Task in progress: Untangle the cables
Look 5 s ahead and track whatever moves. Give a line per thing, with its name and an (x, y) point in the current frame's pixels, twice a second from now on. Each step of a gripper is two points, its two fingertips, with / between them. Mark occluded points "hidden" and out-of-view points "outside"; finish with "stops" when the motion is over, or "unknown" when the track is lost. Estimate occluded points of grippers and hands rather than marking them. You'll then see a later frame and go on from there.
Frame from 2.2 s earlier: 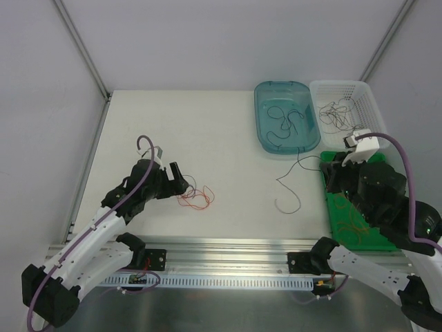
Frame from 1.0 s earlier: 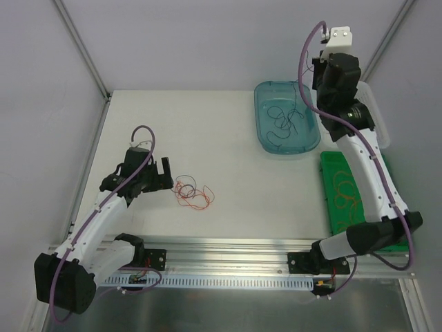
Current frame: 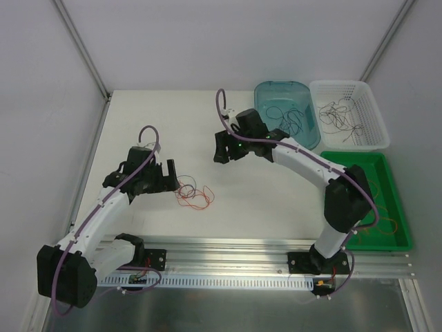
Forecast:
dark purple cable: (186, 187) (186, 187) (191, 184) (210, 173) (244, 163) (277, 153) (303, 144) (302, 132) (290, 134) stops
orange cable: (194, 196) (194, 196) (196, 194) (197, 191) (192, 190) (188, 189) (181, 183) (185, 181) (191, 182) stops
robot's left gripper: (156, 187)/(179, 185) (159, 190)/(181, 187) (162, 191)/(184, 189) (171, 192)/(190, 187) (186, 200)/(198, 196) (184, 194)/(184, 194) (166, 177)/(167, 177) (175, 172)/(175, 172) (182, 178)/(182, 178) stops
robot's right gripper: (215, 159)/(227, 154) (194, 185)/(200, 183) (192, 181)/(192, 181) (205, 166)/(205, 166) (211, 167)/(211, 167) (256, 151)/(256, 151) (318, 145)/(318, 145) (316, 122)/(316, 122) (286, 114)/(301, 114) (209, 178)/(220, 173) (187, 197)/(195, 192)

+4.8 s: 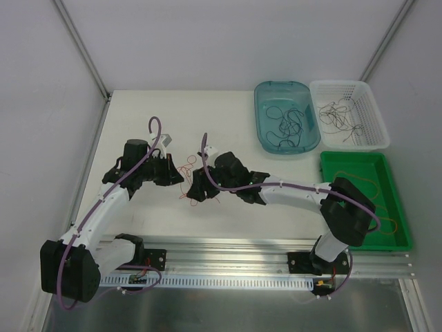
orange cable: (191, 183) (189, 182) (187, 182) (181, 183) (173, 181) (201, 188) (221, 197) (218, 202) (219, 205) (225, 185) (219, 172)
robot's left gripper: (183, 178)/(183, 178) (182, 179)/(183, 179) (182, 179)/(182, 179) (174, 178)/(175, 178) (158, 179)/(159, 179) (183, 181)/(184, 181) (210, 184)/(210, 184) (214, 188)/(214, 188) (216, 189)/(216, 189) (192, 167)/(193, 167) (185, 146)/(186, 147)
robot's right gripper: (188, 194)/(197, 189) (189, 205)/(198, 200) (186, 203)/(193, 199) (197, 203)/(197, 203) (249, 180)/(249, 180) (270, 174)/(274, 172) (237, 188)/(247, 186) (222, 185)/(232, 184) (226, 181)/(230, 181) (275, 174)/(275, 174) (278, 180)/(290, 179)

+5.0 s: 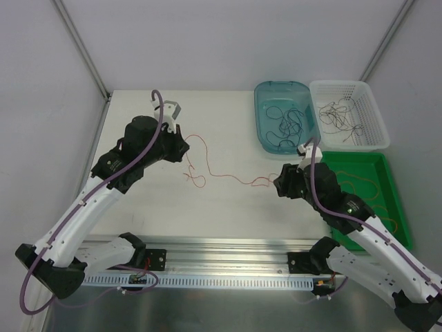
orange cable: (218, 171) (225, 177) (231, 184) (239, 191) (283, 175) (365, 169) (367, 195) (347, 207) stops
robot's left gripper: (188, 146)/(189, 146) (217, 157)/(217, 157) (231, 161)/(232, 162) (218, 151)/(220, 152) (176, 145)/(202, 153) (150, 175)/(175, 177) (146, 174)/(172, 176) (146, 173)/(171, 176) (139, 171)/(165, 173) (90, 178)/(120, 176) (89, 195)/(118, 191)
robot's right gripper: (275, 181)/(289, 179) (247, 186)/(264, 173) (222, 196)/(234, 177) (236, 187)/(236, 187) (278, 163)/(278, 163) (363, 155)/(363, 155) (374, 189)/(374, 189) (354, 181)/(372, 202) (371, 163)/(393, 187) (370, 203)/(399, 218) (354, 208)/(384, 219)

